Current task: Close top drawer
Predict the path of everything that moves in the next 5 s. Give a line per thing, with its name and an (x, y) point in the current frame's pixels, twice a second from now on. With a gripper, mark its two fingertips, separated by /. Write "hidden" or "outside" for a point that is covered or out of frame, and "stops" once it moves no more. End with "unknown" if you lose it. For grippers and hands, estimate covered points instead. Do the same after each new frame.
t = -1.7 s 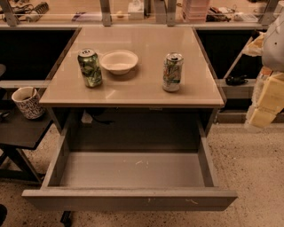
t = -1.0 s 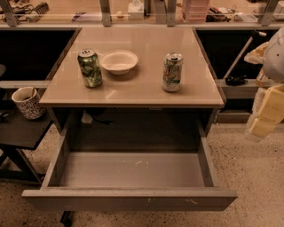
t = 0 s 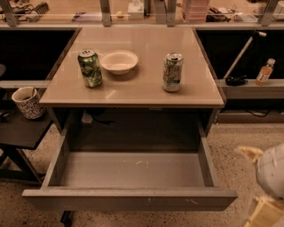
robot gripper: (235, 150)/(243, 225) (234, 163)/(242, 225) (224, 182)/(235, 225) (211, 192)/(225, 225) (210, 179)/(224, 225) (218, 168)/(231, 225) (235, 157)/(247, 225) (245, 192)/(259, 225) (223, 193)/(247, 225) (206, 186)/(238, 225) (206, 186)/(237, 225)

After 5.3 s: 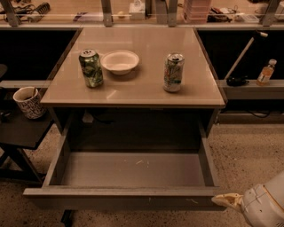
gray top drawer: (134, 160) (134, 159) (134, 153) (134, 146) (134, 136) (134, 136) (134, 136) (134, 136) (134, 136) (134, 134) (134, 128)
robot gripper: (212, 200)/(245, 225) (212, 196)/(246, 225) (215, 188)/(248, 225) (223, 170)/(249, 219) (233, 139)/(245, 195) (236, 155)/(252, 219) (227, 172)/(259, 225) (196, 164)/(235, 222) (194, 162)/(229, 218) (194, 159)/(223, 210) (194, 152)/(216, 196)

